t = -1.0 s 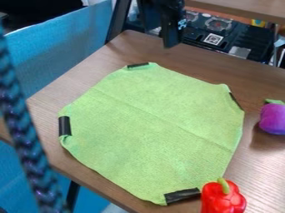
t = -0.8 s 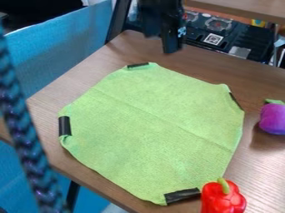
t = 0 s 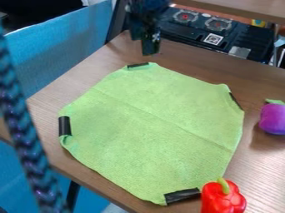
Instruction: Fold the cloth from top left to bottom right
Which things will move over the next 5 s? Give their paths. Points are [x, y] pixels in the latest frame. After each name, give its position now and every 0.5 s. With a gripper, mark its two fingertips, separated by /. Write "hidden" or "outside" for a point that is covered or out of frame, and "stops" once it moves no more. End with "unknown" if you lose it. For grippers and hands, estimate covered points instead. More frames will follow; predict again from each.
green cloth with black tape: [154, 129] [154, 129] [154, 129] [154, 129] [154, 129] [154, 129] [153, 127] [154, 122] [155, 115] [159, 113] [159, 118]
black robot gripper: [150, 54]/[136, 39] [147, 52]/[138, 35] [136, 64]/[128, 44] [137, 67]/[127, 49] [139, 69]/[128, 53] [140, 71]/[130, 59] [143, 66]/[134, 66] [147, 62]/[136, 62] [155, 48]/[142, 47] [168, 49]/[155, 47] [171, 67]/[157, 65]

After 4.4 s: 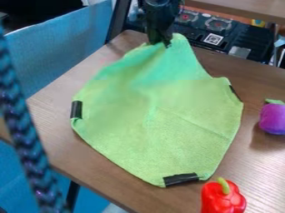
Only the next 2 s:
green cloth with black tape: [159, 112] [159, 117] [159, 122] [160, 128] [161, 133]
black robot gripper: [167, 46]/[155, 44] [170, 63]/[157, 61] [174, 81]/[159, 79] [179, 98]/[163, 95] [186, 115]/[168, 111]

